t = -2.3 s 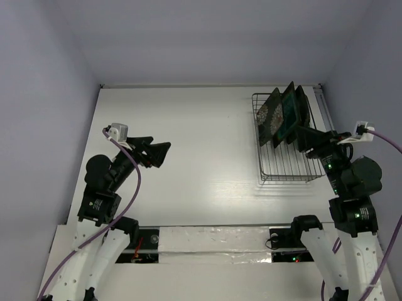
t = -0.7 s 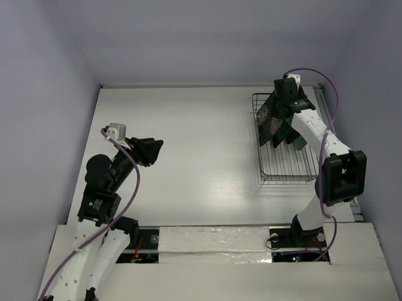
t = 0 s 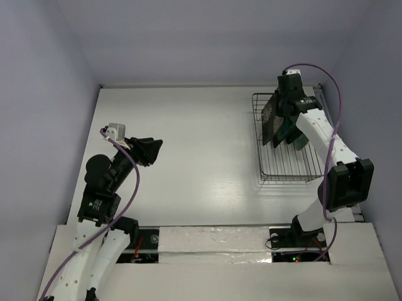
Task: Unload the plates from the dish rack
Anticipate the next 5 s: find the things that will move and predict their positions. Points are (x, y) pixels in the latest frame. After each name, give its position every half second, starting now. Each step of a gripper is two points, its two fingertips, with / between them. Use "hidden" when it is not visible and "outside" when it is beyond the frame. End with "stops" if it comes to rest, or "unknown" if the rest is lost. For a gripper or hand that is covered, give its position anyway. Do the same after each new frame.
black square floral plate: (271, 117) (227, 111) (177, 116) (168, 127) (160, 137) stops
left gripper: (153, 139)/(162, 141) (149, 138)/(159, 140) (145, 138)/(157, 139) (145, 138)/(157, 139) (145, 138)/(157, 139) (145, 138)/(157, 139) (146, 138)/(155, 139) stops
right gripper: (275, 110)/(278, 112) (236, 109)/(238, 111) (190, 115)/(192, 118) (178, 125)/(181, 130) (167, 133)/(173, 139) (165, 136)/(176, 141) (174, 139)/(183, 142) (242, 109)/(249, 114) (289, 105)/(297, 109) (288, 105)/(297, 108) (289, 105)/(294, 107)

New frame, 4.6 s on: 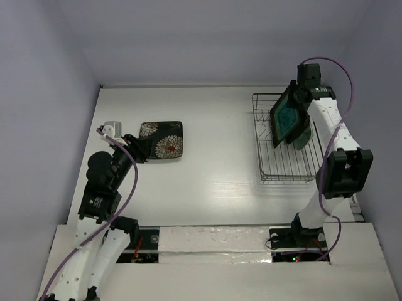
teal square plate with brown rim: (286, 115) (286, 115) (289, 114) (299, 88) (227, 104) (180, 118) (166, 125) (161, 131) (161, 135) (163, 137) (163, 138)
right gripper: (288, 105)/(296, 108) (289, 105)/(294, 107) (293, 103)/(296, 105) (306, 90)/(310, 93) (240, 104)/(243, 108) (195, 117)/(199, 121) (180, 125)/(184, 129) (174, 129)/(179, 133) (169, 129)/(178, 135) (167, 131)/(180, 136) (168, 136)/(180, 138)

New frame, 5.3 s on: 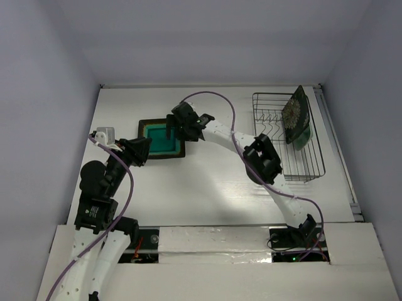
black square floral plate: (296, 115) (296, 115) (296, 115) (296, 115) (297, 115) (297, 116) (278, 113) (249, 110) (211, 115) (161, 132) (160, 135)
right gripper: (168, 138)/(180, 139) (219, 127)/(228, 129) (276, 114)/(283, 118) (298, 107)/(304, 110) (298, 106)/(303, 109) (298, 105)/(302, 107) (284, 106)/(288, 108) (264, 107)/(267, 110) (231, 114)/(235, 118) (180, 129)/(184, 132) (179, 134)/(183, 137)

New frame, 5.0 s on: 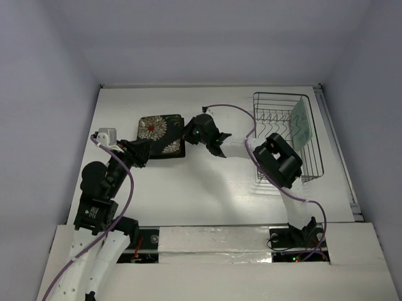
pale green rectangular plate: (301, 124) (301, 124) (301, 124) (301, 124) (301, 124) (301, 124) (301, 125) (301, 125) (301, 117) (269, 111) (226, 133)
right gripper: (179, 134)/(183, 137) (178, 131)/(183, 135) (172, 130)/(181, 135) (182, 134)/(192, 136) (240, 122)/(247, 125) (296, 117)/(305, 121) (297, 121)/(304, 124) (296, 120)/(300, 123) (301, 115)/(305, 118) (280, 113)/(283, 119) (239, 134)/(243, 139)

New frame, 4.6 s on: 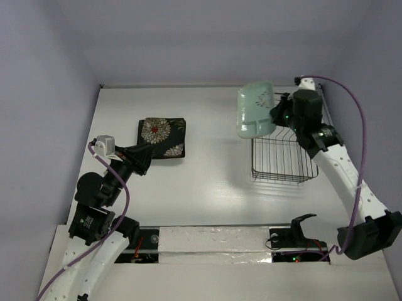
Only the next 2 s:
pale green rectangular plate: (256, 110) (215, 142) (212, 153) (213, 157) (213, 157)
left gripper: (151, 143)/(155, 145) (151, 143)/(155, 145) (151, 142)/(156, 144) (147, 141)/(160, 145) (144, 140)/(163, 145)
right gripper: (270, 114)/(273, 120) (228, 142)/(232, 146) (225, 152)/(229, 157) (222, 159)/(229, 163) (219, 163)/(231, 166)

